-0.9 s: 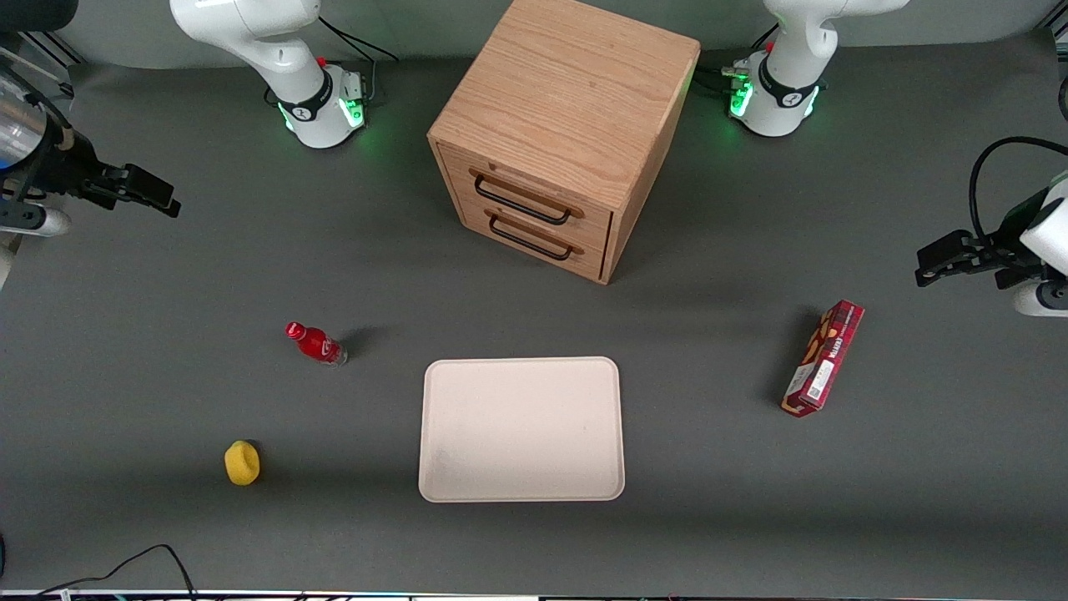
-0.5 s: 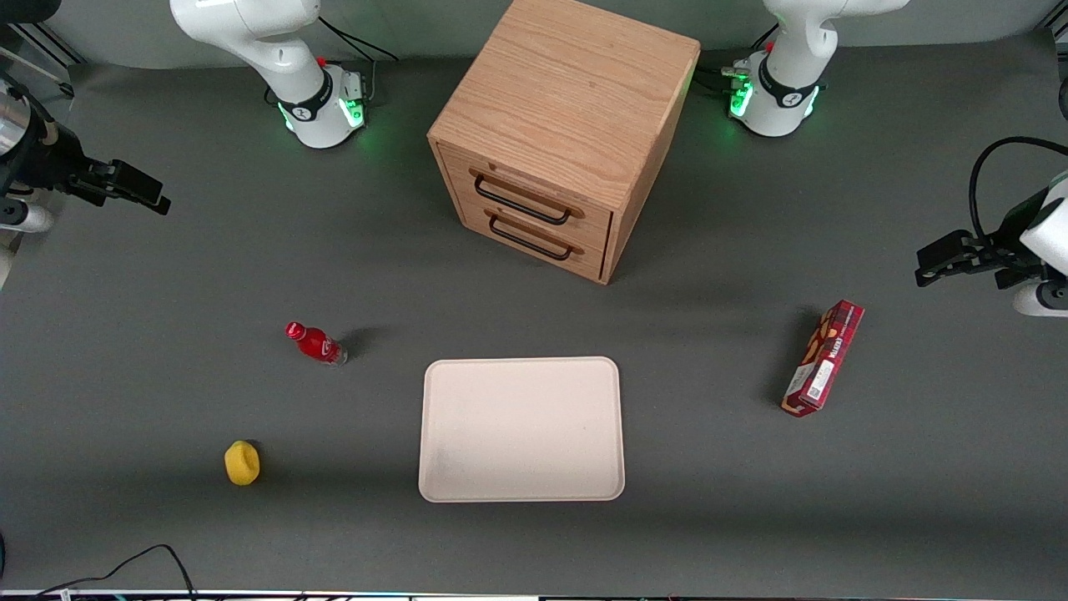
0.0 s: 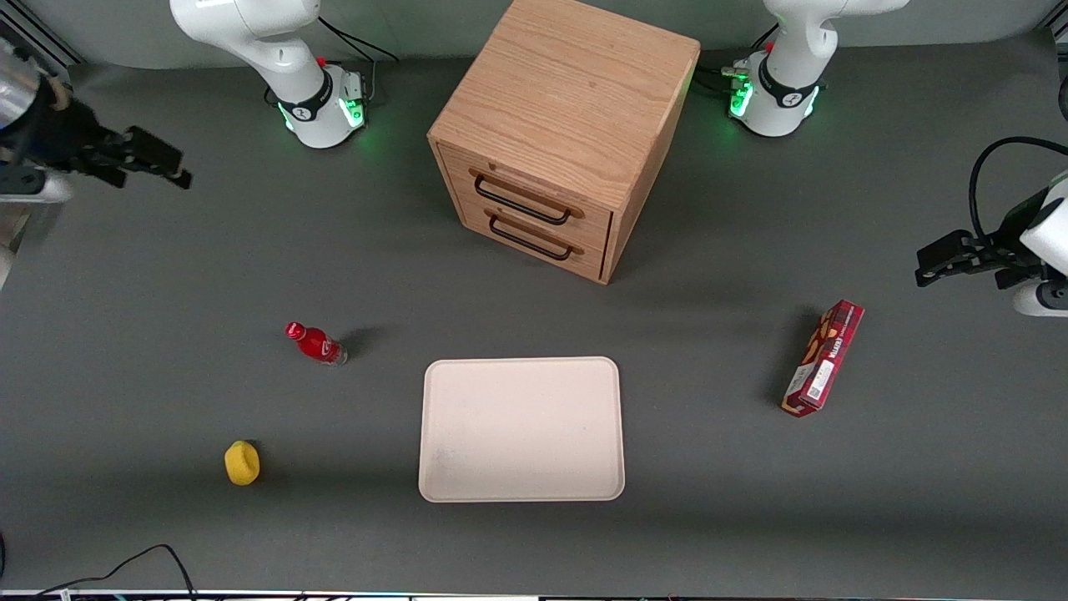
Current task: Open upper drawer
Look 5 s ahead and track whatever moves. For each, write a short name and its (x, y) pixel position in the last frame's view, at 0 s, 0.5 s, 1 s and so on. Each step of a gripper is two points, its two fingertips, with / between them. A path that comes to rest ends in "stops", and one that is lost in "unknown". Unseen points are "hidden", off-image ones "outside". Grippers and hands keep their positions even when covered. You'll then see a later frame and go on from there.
upper wooden drawer with black handle: (557, 135) (557, 135) (557, 135) (557, 135) (557, 135) (557, 135) (549, 154) (522, 205) (508, 232) (493, 260) (491, 264)
gripper: (134, 183)/(194, 182) (306, 176)/(360, 143) (403, 230)/(430, 174) (485, 250)/(504, 197) (503, 256)/(522, 207) (515, 253)/(533, 205) (505, 288)/(525, 242) (477, 325)/(500, 280) (456, 351)/(479, 305) (417, 391)/(440, 341) (390, 384)/(422, 327)

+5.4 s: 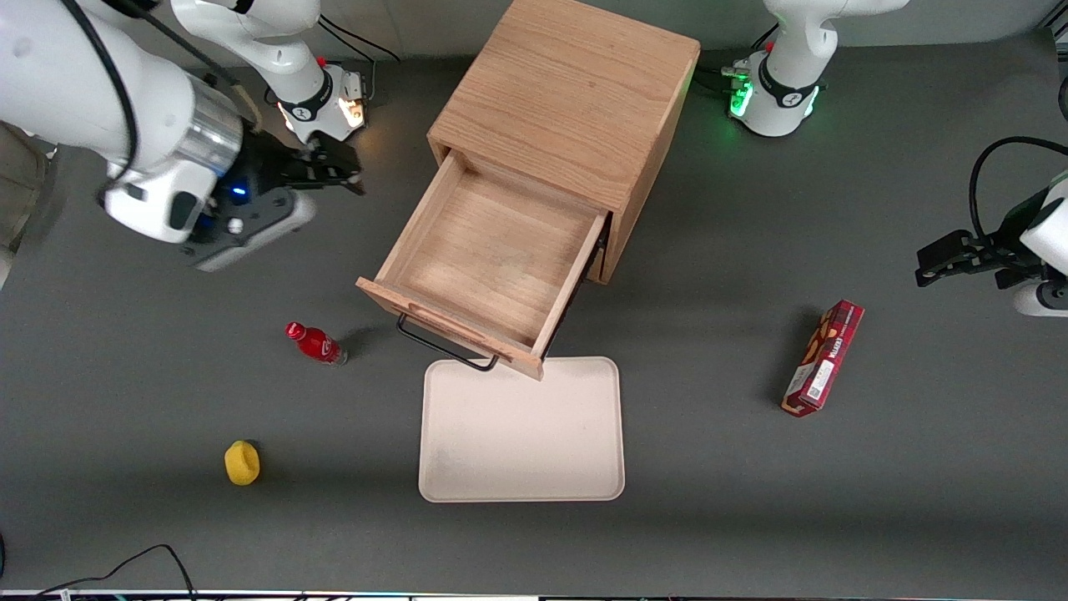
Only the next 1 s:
gripper: (295, 223)/(356, 191) (141, 199)/(206, 202) (135, 186)/(194, 190)

